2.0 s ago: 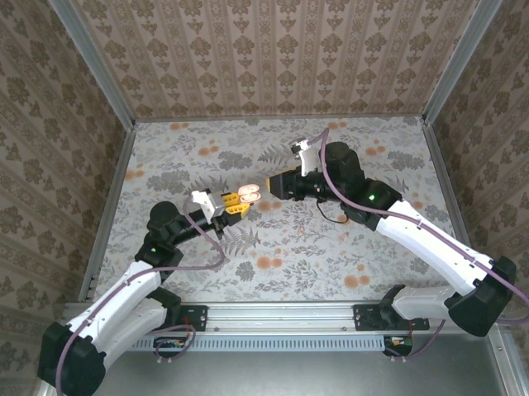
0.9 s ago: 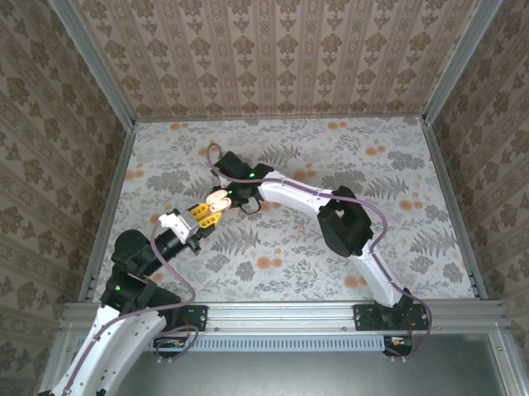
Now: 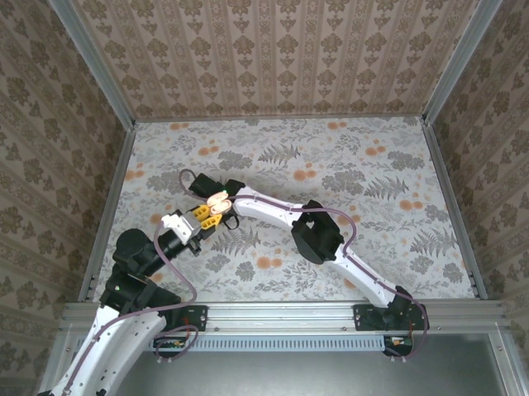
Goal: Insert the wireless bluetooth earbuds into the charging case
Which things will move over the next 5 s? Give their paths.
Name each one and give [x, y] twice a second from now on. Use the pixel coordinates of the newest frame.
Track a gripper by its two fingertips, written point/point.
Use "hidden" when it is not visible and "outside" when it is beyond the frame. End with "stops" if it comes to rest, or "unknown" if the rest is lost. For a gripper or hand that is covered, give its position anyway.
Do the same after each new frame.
pink earbud charging case: [219, 203] [219, 201] [218, 201] [218, 202] [219, 202] [221, 198] [226, 194] [232, 194] [234, 192] [239, 189] [239, 187]
robot's left gripper: [215, 209]/[218, 213] [215, 208]/[218, 211] [214, 207]/[217, 211] [214, 208]/[217, 212] [214, 208]/[217, 212] [217, 205]/[220, 208] [221, 200]/[224, 203] [228, 200]/[230, 203] [229, 198]/[232, 201] [236, 195]/[239, 198] [235, 193]/[238, 196]
robot's right gripper: [205, 223]/[214, 219] [205, 225]/[214, 220] [197, 221]/[206, 216] [198, 225]/[207, 220] [204, 226]/[210, 222] [229, 226]/[233, 224] [267, 224]/[271, 223] [280, 222]/[286, 223] [269, 222]/[279, 224] [274, 220]/[285, 222] [272, 226]/[282, 227]

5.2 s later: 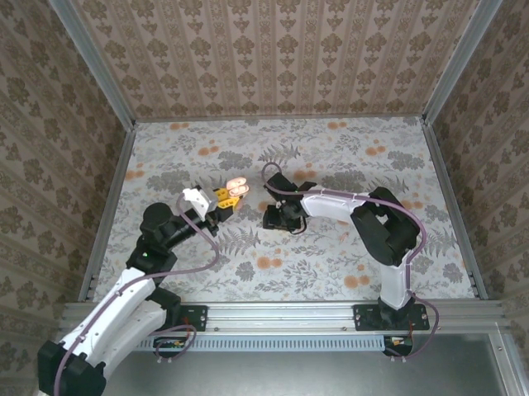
pink earbud charging case: [237, 187] [239, 189] [240, 191] [241, 193] [241, 194] stops
robot's left gripper: [233, 194]/[236, 197] [234, 196]/[237, 199] [237, 197]/[240, 200] [237, 200]/[239, 203] [237, 201]/[239, 204] [235, 203]/[238, 206] stops
robot's right gripper: [268, 227]/[278, 229] [262, 225]/[273, 227] [265, 213]/[275, 215] [266, 219]/[277, 218] [266, 228]/[278, 228] [265, 228]/[276, 228] [265, 227]/[275, 227] [267, 227]/[275, 227] [269, 226]/[274, 226] [271, 224]/[275, 224] [271, 214]/[275, 214]

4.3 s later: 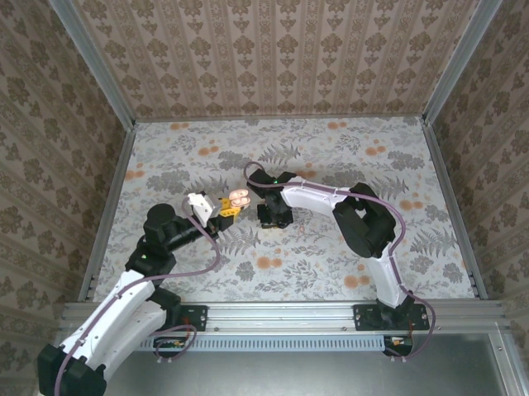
pink earbud charging case: [240, 199] [241, 198] [241, 196] [242, 195] [243, 193] [243, 190] [242, 188] [241, 184] [241, 182] [239, 185] [236, 189]
robot's left gripper: [235, 205]/[237, 208] [235, 205]/[238, 208] [236, 205]/[238, 208] [238, 201]/[240, 204] [240, 196]/[242, 199] [242, 195]/[244, 198] [241, 193]/[243, 196] [238, 191]/[241, 194] [237, 190]/[240, 192] [237, 191]/[239, 194] [234, 196]/[236, 198]
robot's right gripper: [270, 226]/[274, 226] [269, 219]/[274, 219] [271, 205]/[276, 205] [268, 196]/[273, 196] [266, 184]/[271, 184] [248, 180]/[252, 180] [238, 186]/[242, 185] [237, 185]/[241, 184] [242, 182]/[246, 181] stops

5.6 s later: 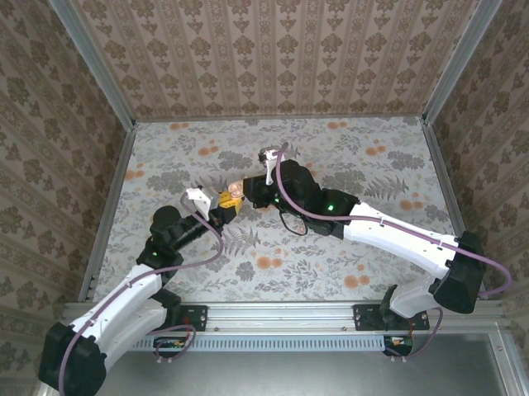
robot's right gripper: [245, 181]/[250, 180] [242, 180]/[247, 179] [238, 184]/[243, 183] [237, 185]/[241, 184] [238, 191]/[242, 190] [240, 187]/[244, 186] [242, 184]/[246, 183] [238, 185]/[242, 183] stops

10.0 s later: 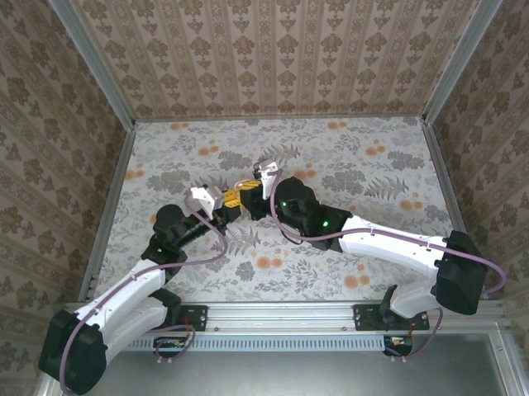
pink earbud charging case: [245, 188] [243, 185] [244, 189] [241, 192] [241, 194] [241, 185] [229, 184] [224, 184] stops
pink wireless earbud: [241, 186] [240, 188] [241, 193] [239, 197] [239, 198] [238, 191] [227, 189] stops
robot's left gripper: [241, 195]/[243, 198] [241, 192]/[243, 196] [240, 195]/[242, 198] [239, 198]/[241, 201] [240, 198]/[242, 202] [237, 192]/[240, 195] [221, 189]/[224, 190] [221, 192]/[224, 194] stops
robot's right gripper: [241, 188]/[243, 187] [247, 187]/[248, 186] [258, 179]/[259, 179] [249, 191]/[250, 190] [242, 190]/[243, 190] [248, 190]/[249, 189] [281, 211]/[281, 211] [276, 226]/[281, 227] [276, 222]/[284, 224] [277, 223]/[288, 224] [277, 226]/[287, 227]

